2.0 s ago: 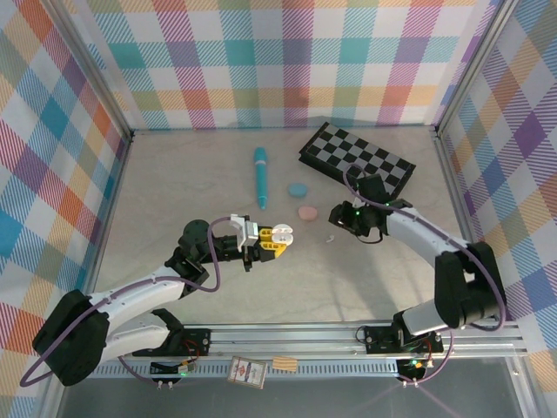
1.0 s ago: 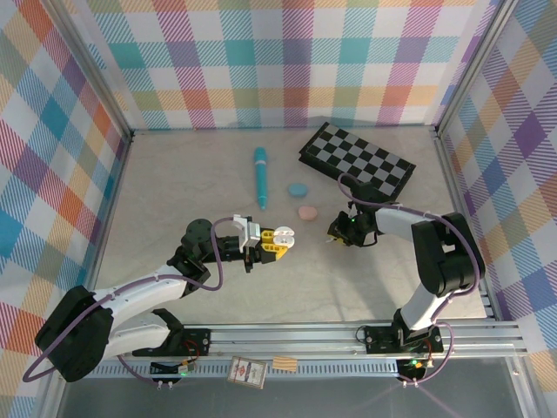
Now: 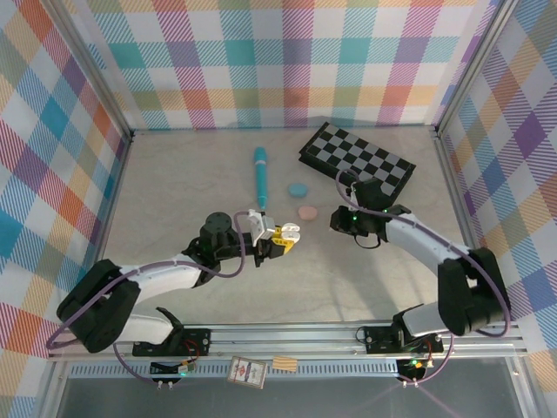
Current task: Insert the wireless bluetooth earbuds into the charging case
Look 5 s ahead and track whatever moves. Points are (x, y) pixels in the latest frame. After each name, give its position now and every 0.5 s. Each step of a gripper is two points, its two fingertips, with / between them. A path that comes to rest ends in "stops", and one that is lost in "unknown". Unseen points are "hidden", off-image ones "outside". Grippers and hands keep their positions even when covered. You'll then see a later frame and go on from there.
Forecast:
white charging case: (290, 233) (296, 227) (298, 226) (299, 226) (299, 226) (299, 226) (300, 226) (300, 225) (300, 223) stops
white earbud: hidden (322, 223) hidden hidden hidden hidden hidden hidden hidden hidden (320, 243)
robot's left gripper: (292, 238)/(293, 242) (297, 233)/(298, 236) (300, 232)/(301, 236) (301, 234)/(303, 238) (301, 234)/(303, 238) (301, 233)/(303, 237) (302, 232)/(303, 235) (302, 232)/(303, 236) (303, 227)/(304, 231) stops
robot's right gripper: (332, 223)/(336, 224) (323, 216)/(327, 216) (312, 217)/(316, 216) (306, 221)/(310, 220) (305, 222)/(308, 220) (305, 223)/(308, 221) (304, 224)/(307, 223) (302, 228)/(306, 225) (300, 228)/(317, 218) (301, 226)/(320, 220) (311, 222)/(330, 216)

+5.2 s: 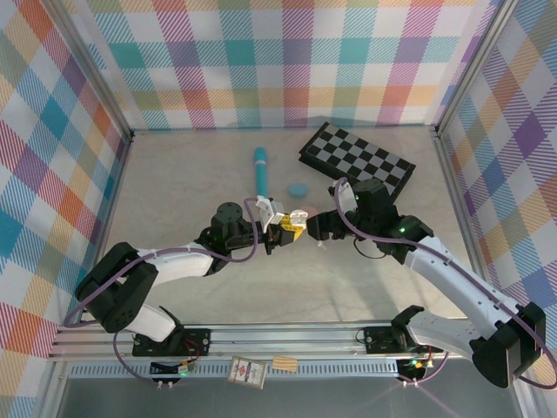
white charging case: (298, 219) (284, 218) (271, 217) (267, 218) (266, 219) (265, 220) (265, 220) (268, 221) (279, 224) (291, 227) (294, 225)
white earbud: (320, 243) (320, 250) (319, 257) (319, 260) (319, 261) (319, 262) (319, 263) (320, 258) (320, 248) hidden hidden
robot's left gripper: (299, 224)/(301, 227) (288, 220)/(290, 223) (271, 220)/(273, 223) (267, 219)/(270, 222) (264, 220)/(267, 223) (266, 224)/(268, 227) (267, 223)/(269, 226) (267, 223)/(269, 227) (283, 230)/(285, 233) (293, 232)/(295, 236) (296, 230)/(297, 233)
robot's right gripper: (307, 224)/(325, 217) (321, 212)/(340, 212) (313, 244)/(330, 247) (309, 256)/(322, 257) (311, 259)/(324, 259) (310, 256)/(318, 256) (314, 262)/(321, 262) (317, 259)/(321, 259) (312, 230)/(316, 229) (303, 219)/(307, 218) (300, 219)/(304, 217)

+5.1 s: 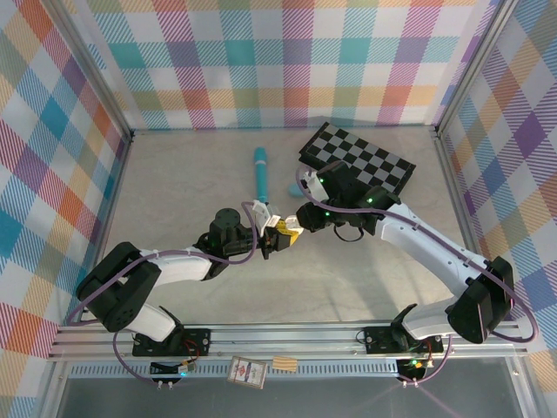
white charging case: (294, 225) (294, 224) (293, 223) (293, 221) (294, 219) (293, 217) (293, 215) stops
robot's left gripper: (296, 230)/(297, 233) (296, 229)/(297, 232) (296, 227)/(297, 230) (296, 227)/(298, 231) (297, 224)/(299, 227) (297, 222)/(299, 226) (295, 220)/(297, 223) stops
robot's right gripper: (300, 218)/(304, 216) (297, 219)/(301, 217) (294, 220)/(298, 218) (294, 224)/(299, 222) (295, 225)/(311, 217) (294, 223)/(310, 217) (296, 221)/(312, 215) (296, 223)/(315, 216) (291, 216)/(310, 210) (294, 218)/(313, 211) (299, 219)/(318, 211)

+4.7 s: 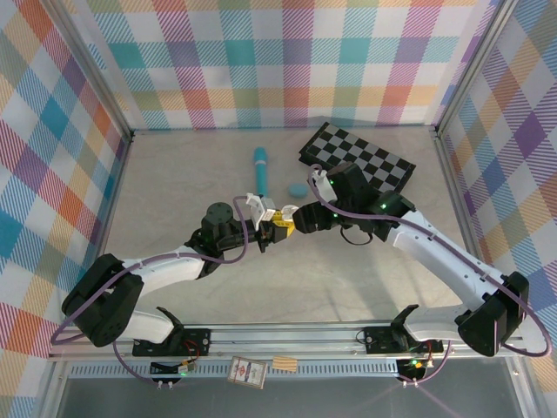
white charging case: (290, 214) (290, 213) (287, 211) (275, 208) (256, 209) (254, 216) (255, 218) (256, 219) (257, 220) (263, 223) (272, 223)
white earbud: hidden hidden hidden (269, 237) (269, 237) (269, 237) (269, 237) (270, 238) (273, 238) (284, 234) (294, 226)
robot's left gripper: (292, 219)/(294, 223) (292, 218)/(293, 222) (291, 217)/(293, 220) (287, 215)/(288, 219) (257, 212)/(260, 215) (256, 222)/(259, 226) (258, 223)/(260, 227) (258, 224)/(261, 228) (259, 225)/(261, 228) (262, 228)/(265, 232) (274, 228)/(276, 231)
robot's right gripper: (297, 219)/(316, 212) (296, 220)/(317, 210) (297, 218)/(318, 210) (300, 218)/(319, 210) (293, 215)/(308, 217) (268, 227)/(279, 228) (267, 235)/(276, 235) (267, 236)/(274, 237) (270, 236)/(274, 236) (281, 232)/(286, 232) (294, 220)/(299, 220)

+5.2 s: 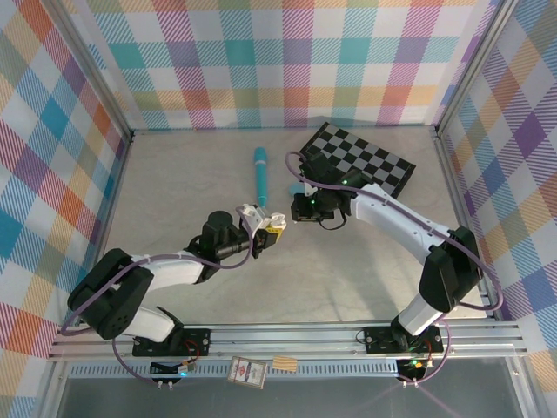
white charging case: (278, 221) (287, 221) (292, 222) (292, 220) (292, 219) (292, 219) (292, 219) (292, 217) (293, 216) (293, 219) (294, 224)
robot's left gripper: (278, 226)/(281, 230) (289, 225)/(292, 229) (292, 225)/(294, 228) (293, 224)/(295, 227) (293, 222)/(295, 225) (293, 222)/(295, 226) (294, 224)/(296, 227) (295, 218)/(297, 222) (294, 220)/(296, 224) (294, 220)/(295, 224) (296, 233)/(296, 238)
robot's right gripper: (295, 216)/(300, 216) (290, 212)/(295, 212) (289, 213)/(294, 213) (290, 215)/(295, 214) (291, 213)/(296, 212) (291, 216)/(296, 214) (288, 219)/(294, 217) (291, 214)/(305, 210) (293, 200)/(314, 199) (302, 211)/(322, 208) (306, 237)/(313, 216)

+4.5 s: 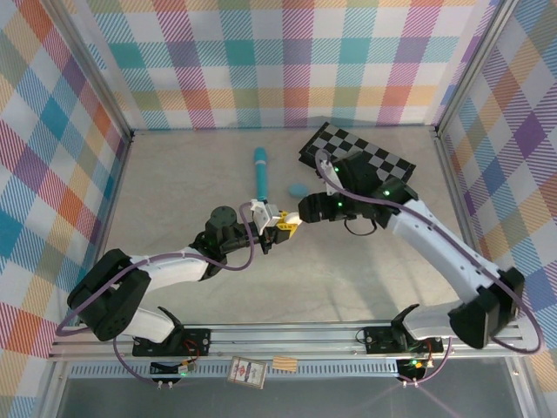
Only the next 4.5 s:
white charging case: (293, 219) (294, 224) (294, 229) (299, 226) (306, 224) (307, 240) stops
robot's left gripper: (294, 220)/(295, 224) (296, 233)/(296, 238) (296, 236)/(296, 240) (296, 224)/(297, 246) (272, 224)/(285, 253) (270, 231)/(281, 261) (224, 207)/(250, 226) (185, 212)/(215, 216) (181, 207)/(210, 207) (180, 203)/(209, 202)
robot's right gripper: (302, 211)/(322, 208) (306, 237)/(313, 216) (298, 239)/(299, 228) (298, 234)/(298, 227) (308, 225)/(312, 222) (305, 240)/(312, 241) (319, 215)/(345, 215) (367, 201)/(397, 201) stops

